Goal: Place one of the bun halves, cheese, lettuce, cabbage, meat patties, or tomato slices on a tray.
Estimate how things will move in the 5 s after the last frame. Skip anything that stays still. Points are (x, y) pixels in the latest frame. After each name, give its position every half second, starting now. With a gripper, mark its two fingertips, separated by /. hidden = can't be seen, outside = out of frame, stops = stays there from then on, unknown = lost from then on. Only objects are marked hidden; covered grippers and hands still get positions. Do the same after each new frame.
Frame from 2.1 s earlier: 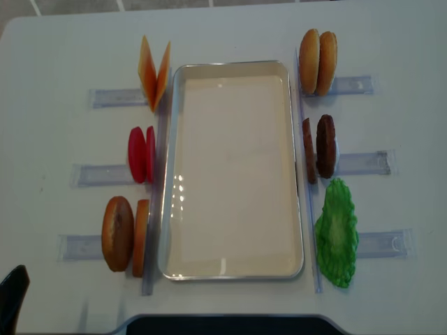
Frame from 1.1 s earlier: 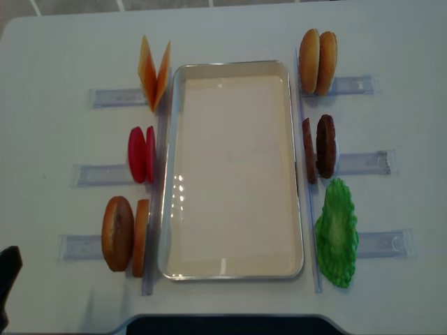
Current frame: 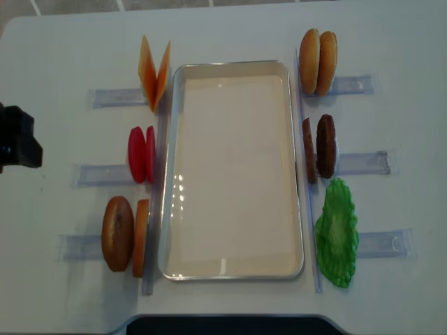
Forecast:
black robot gripper: (40, 166)/(0, 171) (45, 165)/(5, 174) (99, 183)/(60, 189) (121, 199)/(84, 203) (138, 214)/(101, 216) (155, 229)/(118, 230) (158, 238)/(123, 234) (151, 238)/(127, 233) (144, 236)/(130, 232) (143, 233)/(129, 228) (144, 227)/(129, 222)

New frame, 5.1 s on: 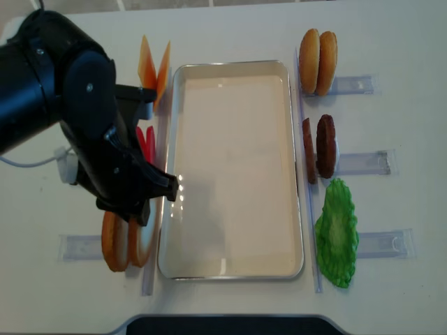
bun half with white cut face: (142, 229) (165, 194) (192, 165) (221, 174) (238, 192) (242, 192) (244, 199) (240, 205) (234, 210) (232, 213) (232, 213)
black robot gripper: (145, 225)/(129, 221) (166, 192)/(151, 189) (191, 164)/(177, 163) (218, 173)/(205, 174) (235, 191)/(223, 192) (239, 191)/(226, 193) (240, 198)/(228, 200) (236, 201)/(218, 204) (232, 202)/(204, 207) (220, 202)/(187, 204) (201, 200)/(166, 195)

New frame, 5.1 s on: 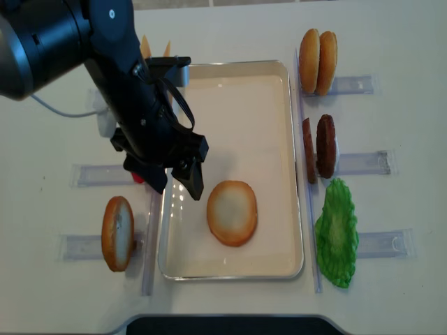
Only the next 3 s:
black robot gripper: (197, 200)/(161, 193) (142, 170)/(104, 167) (88, 140)/(47, 142) (56, 149)/(17, 153) (39, 186)/(5, 190) (27, 225)/(0, 230) (18, 265)/(0, 271)

